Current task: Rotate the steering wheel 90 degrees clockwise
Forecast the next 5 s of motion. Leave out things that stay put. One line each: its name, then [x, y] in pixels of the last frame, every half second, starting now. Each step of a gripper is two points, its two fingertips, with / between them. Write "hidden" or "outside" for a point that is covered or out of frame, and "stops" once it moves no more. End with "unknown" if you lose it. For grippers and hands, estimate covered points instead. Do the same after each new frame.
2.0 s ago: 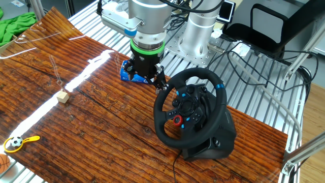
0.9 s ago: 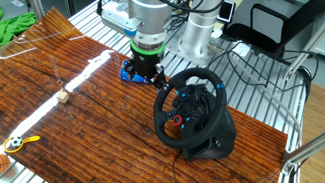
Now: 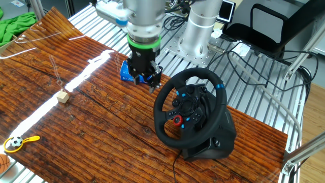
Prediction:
black two-finger gripper: [137, 84]/[151, 92] [140, 87]/[148, 91] [142, 89]/[145, 90] [152, 91]/[154, 93] [163, 92]/[165, 94] [177, 91]/[179, 93] [183, 94]/[185, 95] [183, 96]/[185, 98] [182, 99]/[184, 100] [181, 101]/[183, 103] [180, 102]/[182, 103]

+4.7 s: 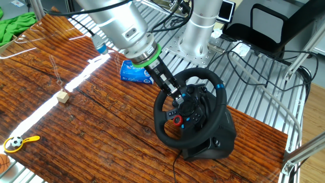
black two-finger gripper: [180, 102]/[182, 103] [180, 102]/[182, 103] [180, 102]/[182, 103] [182, 102]/[184, 103] [185, 101]/[187, 103] [187, 101]/[189, 103] [196, 101]/[197, 104] [203, 103]/[205, 105] [208, 106]/[210, 108] [210, 108]/[212, 110] [211, 108]/[213, 110]

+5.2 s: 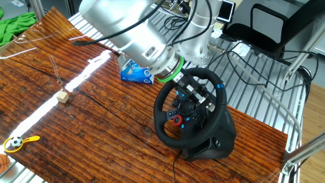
black two-finger gripper: [211, 108]/[213, 110] [211, 108]/[213, 110] [211, 108]/[213, 110] [211, 108]/[213, 110] [212, 108]/[214, 110] [213, 107]/[215, 109] [212, 110]/[214, 112] [211, 114]/[213, 116] [211, 117]/[213, 119] [207, 121]/[209, 123] [204, 125]/[206, 127]

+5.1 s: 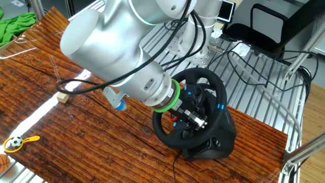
black two-finger gripper: [203, 126]/[205, 128] [200, 128]/[202, 130] [196, 130]/[198, 132] [191, 132]/[193, 134] [190, 130]/[192, 132] [188, 130]/[190, 132] [187, 130]/[189, 132] [185, 130]/[187, 132] [187, 127]/[189, 129] [189, 124]/[191, 126] [191, 122]/[193, 124]

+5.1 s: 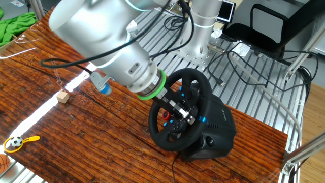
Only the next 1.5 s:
black two-finger gripper: [191, 121]/[193, 123] [192, 116]/[194, 118] [192, 112]/[194, 114] [197, 111]/[199, 113]

